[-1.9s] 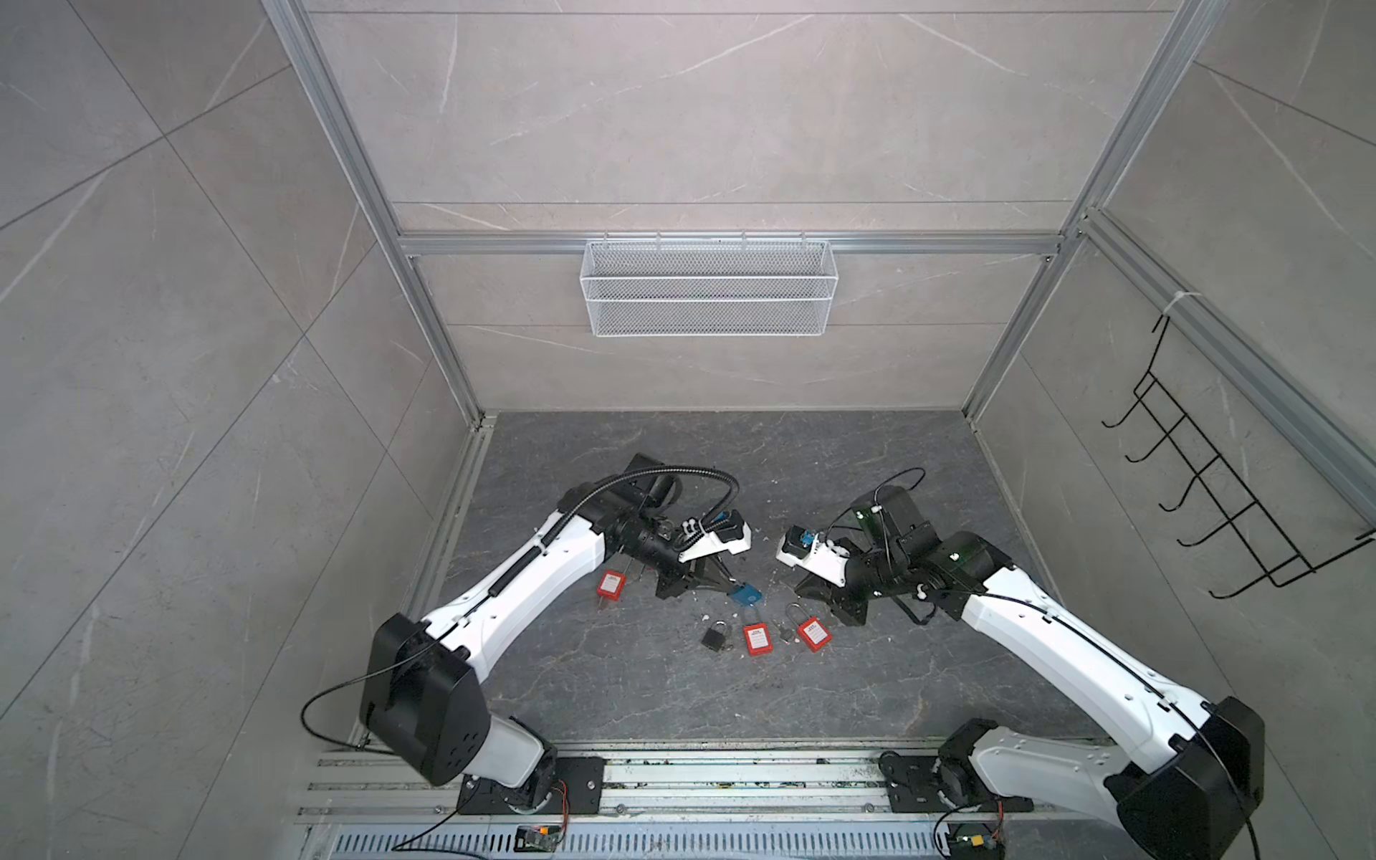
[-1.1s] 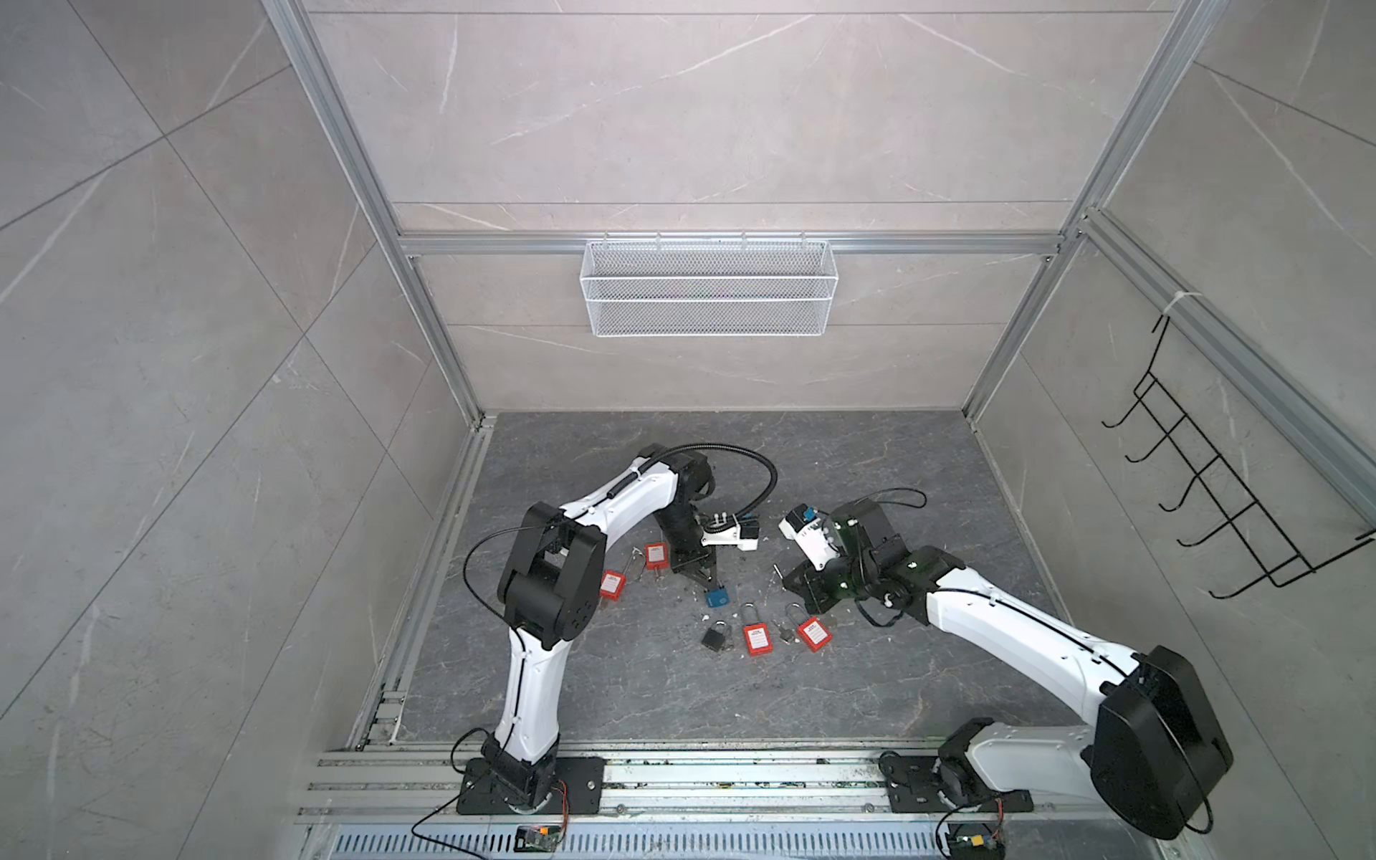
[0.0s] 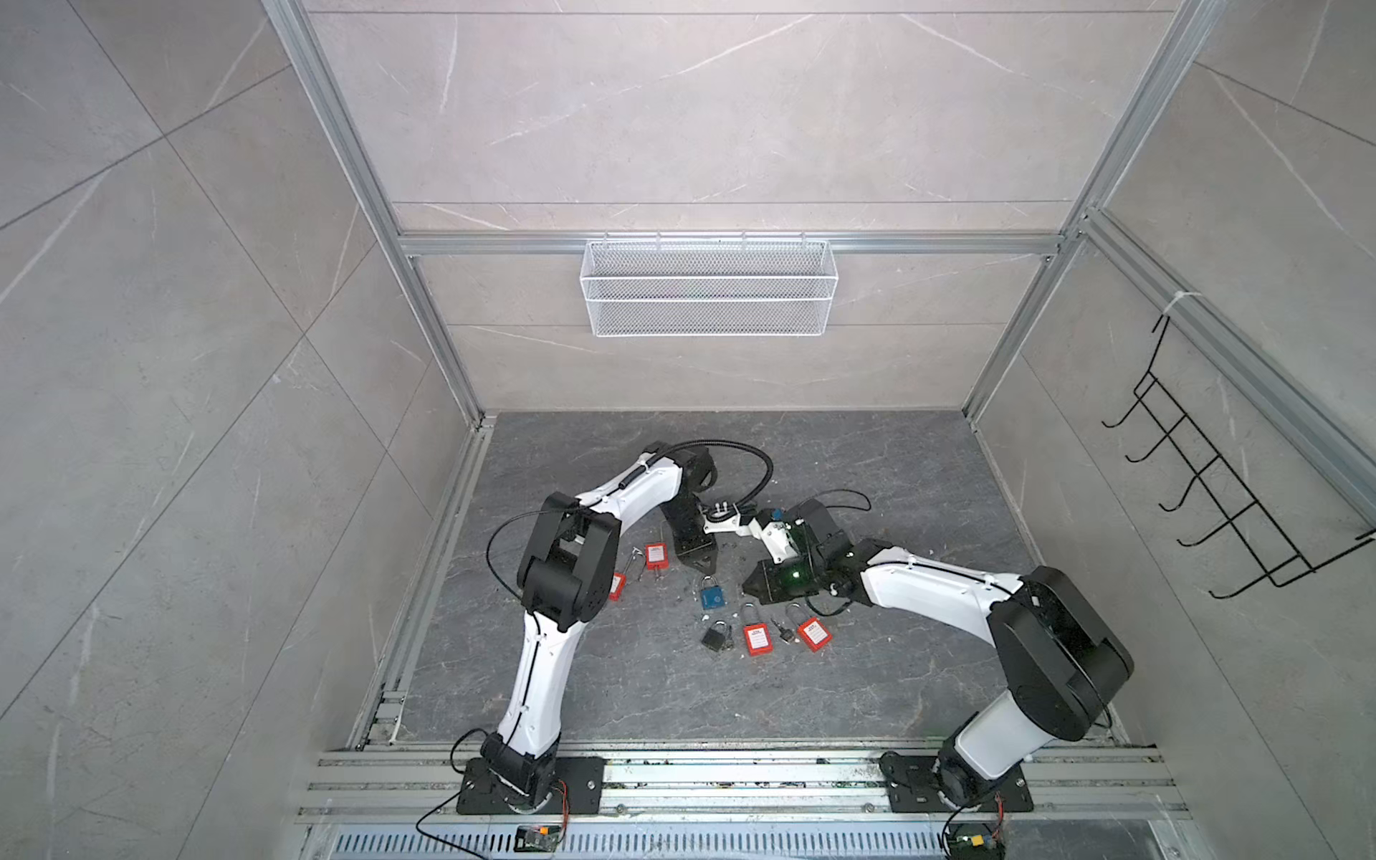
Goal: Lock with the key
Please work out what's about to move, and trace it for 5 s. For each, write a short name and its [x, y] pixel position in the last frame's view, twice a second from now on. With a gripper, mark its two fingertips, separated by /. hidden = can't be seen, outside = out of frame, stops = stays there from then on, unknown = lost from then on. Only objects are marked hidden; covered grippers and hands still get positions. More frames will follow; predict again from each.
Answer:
red padlock: [656, 555] [656, 555] [656, 555] [656, 555] [656, 555] [656, 555] [656, 555] [656, 555] hidden hidden [742, 587]
left gripper: [703, 574]/[716, 572] [682, 553]/[697, 542] [651, 563]/[671, 529] [621, 565]/[628, 529] [606, 567]/[608, 530] [606, 569]/[608, 533] [608, 571]/[610, 535] [609, 574]/[613, 537] [619, 581]/[630, 544] [651, 586]/[660, 554] [684, 590]/[690, 563]
right gripper: [742, 591]/[744, 585] [733, 585]/[735, 576] [727, 587]/[729, 565] [674, 567]/[670, 538] [640, 559]/[631, 530] [641, 567]/[630, 539] [644, 570]/[635, 550] [651, 564]/[641, 547] [689, 553]/[674, 532] [716, 578]/[711, 556] [743, 603]/[747, 580]

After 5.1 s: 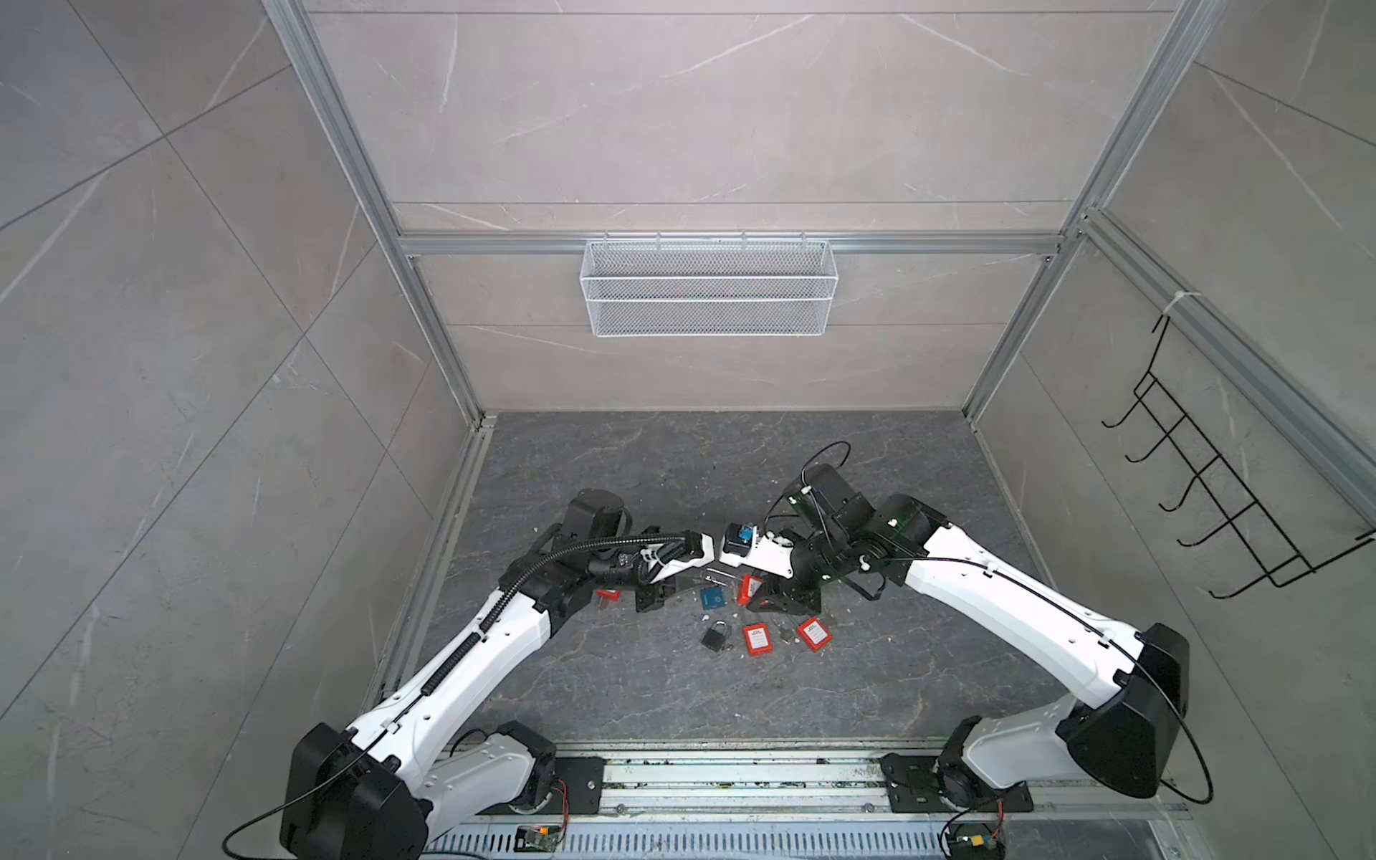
red padlock: [742, 587] [743, 594] [755, 596] [759, 588] [761, 595] stops
left gripper: [690, 591]/[697, 565] [702, 593]/[708, 569] [712, 593]/[714, 583] [716, 593]/[716, 585] [721, 598]/[721, 589] [728, 604]/[728, 595] stops
right gripper: [748, 608]/[755, 585] [752, 612]/[758, 589] [761, 604]/[768, 587] [767, 603]/[773, 581] [767, 610]/[774, 588] [770, 617]/[776, 595] [777, 623]/[782, 600] [796, 621]/[803, 602] stops

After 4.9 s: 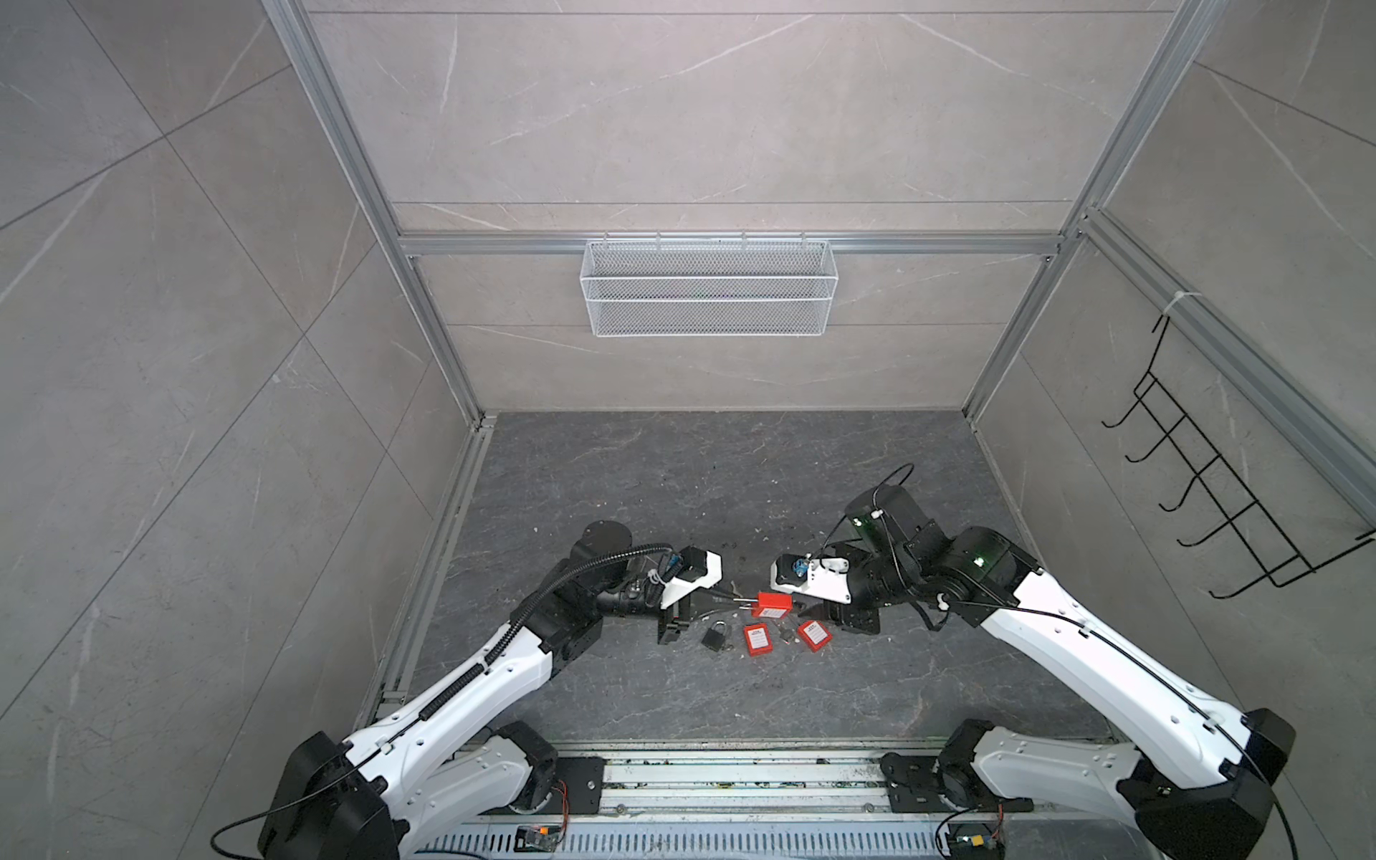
left gripper: [733, 604]/[733, 596] [733, 608]/[733, 600] [736, 612]/[738, 602] [740, 615]/[742, 604] [738, 612]/[740, 603] [733, 596]/[737, 588] [736, 584]/[742, 577] [742, 576]/[753, 571] [744, 572]/[755, 569] [743, 567]/[755, 564] [740, 557]/[755, 552]
right gripper: [798, 613]/[800, 604] [795, 615]/[798, 606] [797, 619]/[798, 611] [797, 623]/[797, 615] [795, 621]/[796, 612] [817, 608]/[819, 599] [835, 606]/[838, 597] [845, 612]/[849, 603] [842, 612]/[847, 603] [833, 607]/[838, 599] [820, 598]/[824, 590]

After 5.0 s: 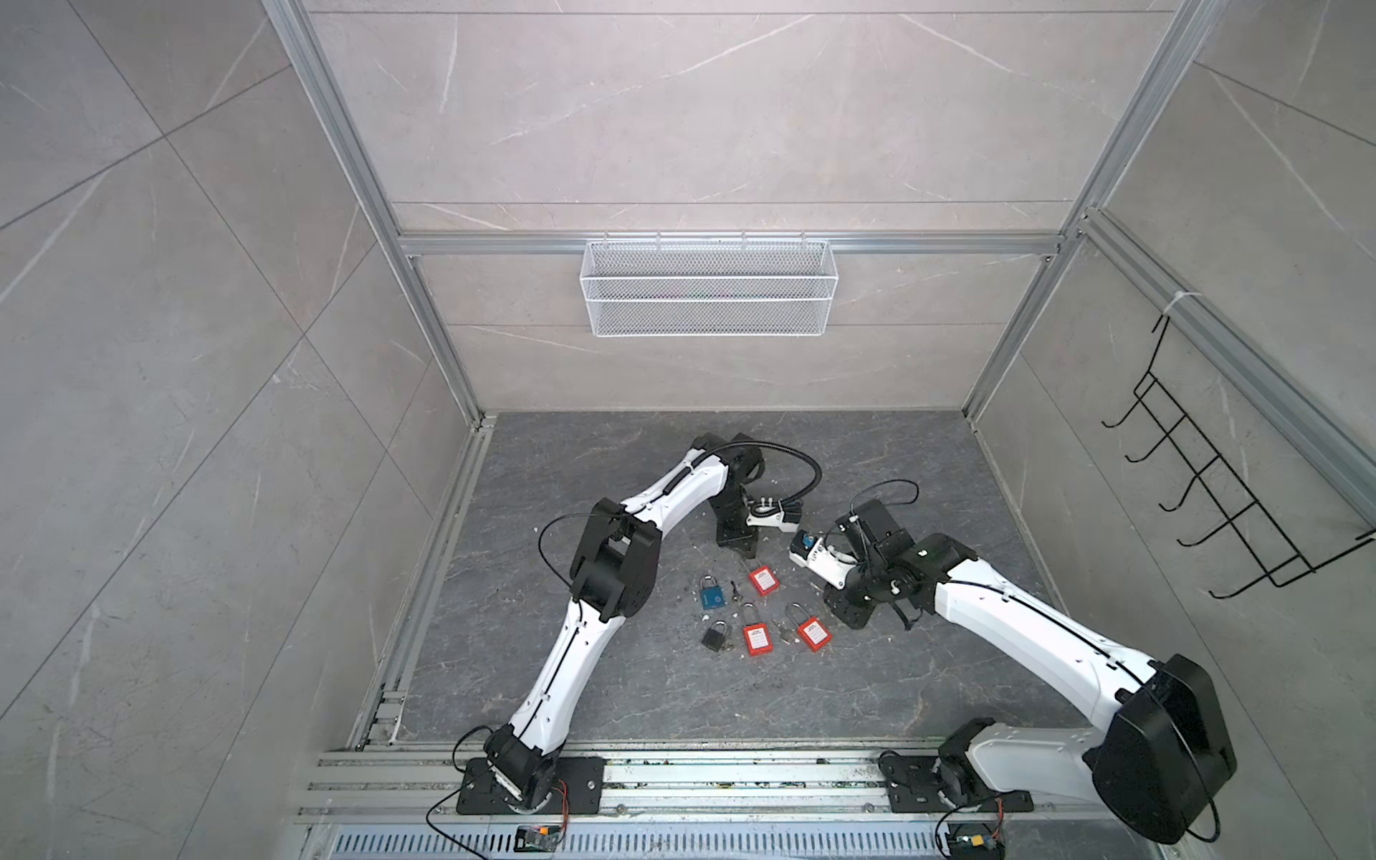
red padlock: hidden [611, 583] [611, 583] [611, 583] hidden hidden [619, 583] [639, 583] [644, 578] hidden hidden
left gripper: [742, 559]/[757, 555] [717, 527]/[735, 519] [676, 568]/[698, 544] [651, 596]/[664, 559] [634, 600]/[642, 560] [625, 596]/[632, 557] [637, 588]/[643, 558] [660, 585]/[664, 566] [607, 546]/[614, 530] [578, 544]/[589, 529] [582, 556]/[591, 541]
right gripper: [821, 600]/[826, 591] [802, 577]/[808, 570] [772, 565]/[780, 562] [755, 579]/[767, 577] [757, 585]/[761, 573] [767, 582]/[762, 557] [774, 573]/[768, 539] [767, 570]/[762, 532] [710, 578]/[695, 544] [656, 599]/[635, 568] [640, 601]/[620, 572]

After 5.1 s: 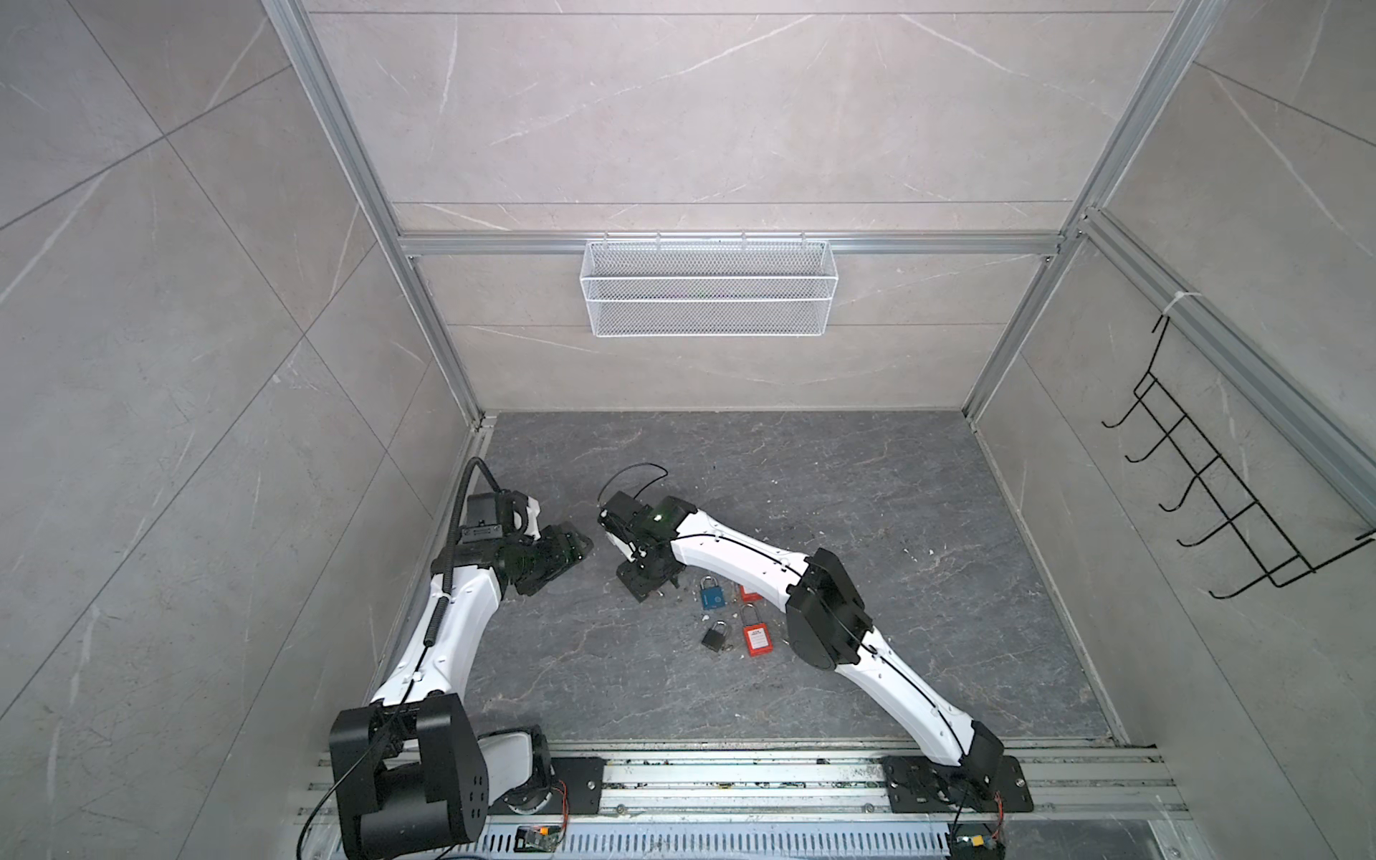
red padlock: hidden hidden [722, 591] [748, 604] [750, 606] [757, 605] [764, 604] [770, 613] [777, 619] stops
left gripper: [583, 557]/[591, 542] [585, 557]/[593, 542] [630, 585]/[647, 553] [692, 608]/[699, 589] [718, 613]/[722, 593] [726, 611]/[728, 595] [734, 609]/[734, 597] [743, 617]/[743, 606] [751, 622]/[752, 611] stops
right gripper: [639, 600]/[619, 572] [651, 600]/[632, 576] [729, 606]/[733, 587] [757, 619]/[761, 600] [759, 621]/[763, 602] [767, 619]/[771, 600] [775, 617]/[779, 598] [779, 627]/[784, 606] [783, 634]/[790, 612] [789, 632]/[796, 611] [794, 629]/[800, 610]

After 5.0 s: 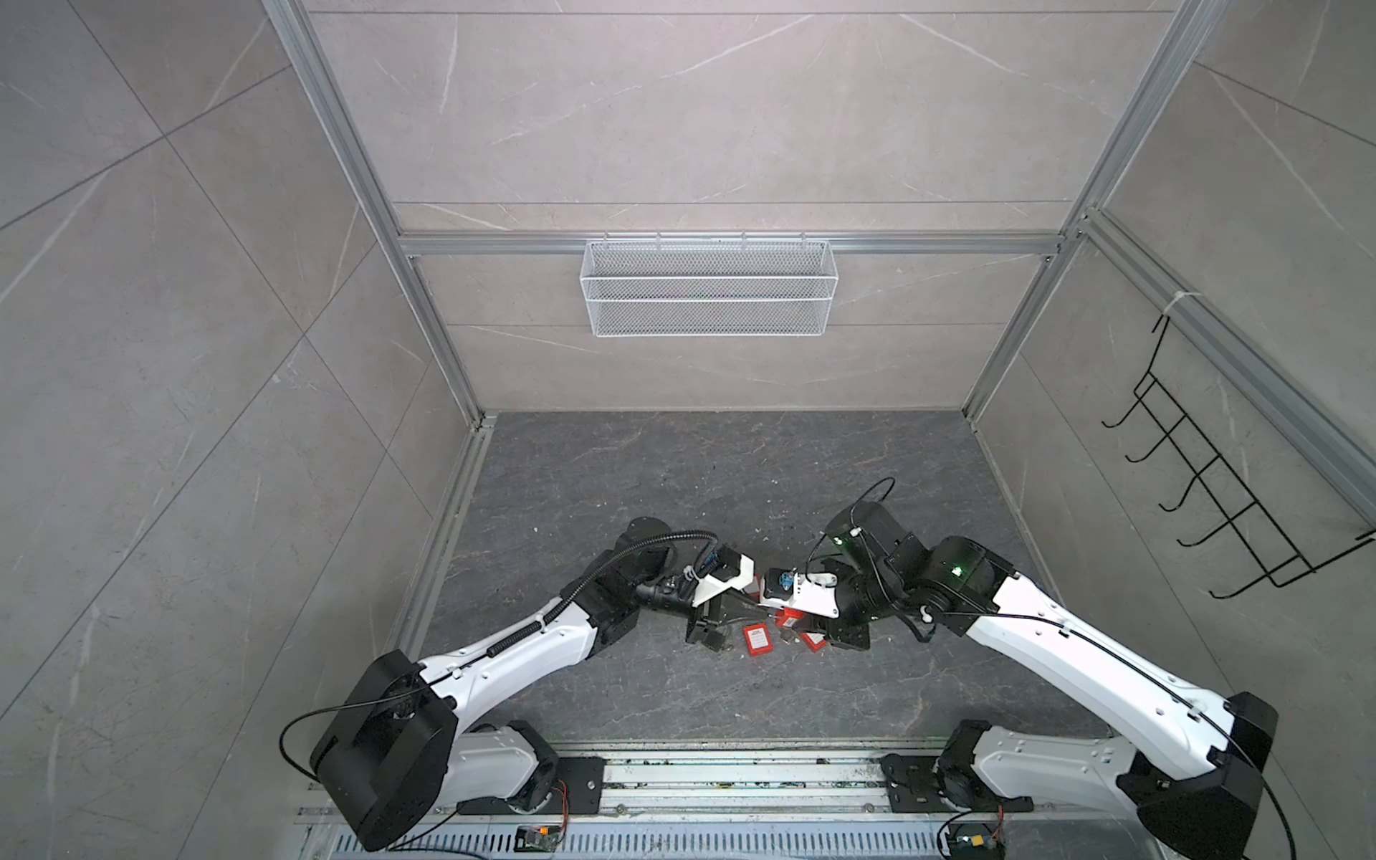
red padlock: [785, 617] [787, 613] [788, 618] [790, 620] [792, 617] [792, 615] [785, 600] [779, 578] [788, 565] [810, 579] [801, 583]
left gripper: [759, 617]/[761, 606] [759, 613]/[761, 602] [760, 617]/[762, 606] [761, 618]/[764, 607] [762, 615]/[765, 604] [763, 612]/[765, 601] [757, 595]/[762, 584] [751, 571]/[756, 561] [761, 554]/[768, 546] [788, 566]/[797, 560] [783, 570]/[792, 565]
right gripper: [791, 630]/[798, 611] [823, 616]/[827, 603] [817, 629]/[821, 617] [813, 637]/[817, 625] [816, 632]/[818, 621] [816, 629]/[819, 620] [817, 619]/[821, 611] [840, 619]/[844, 610] [876, 616]/[880, 608] stops

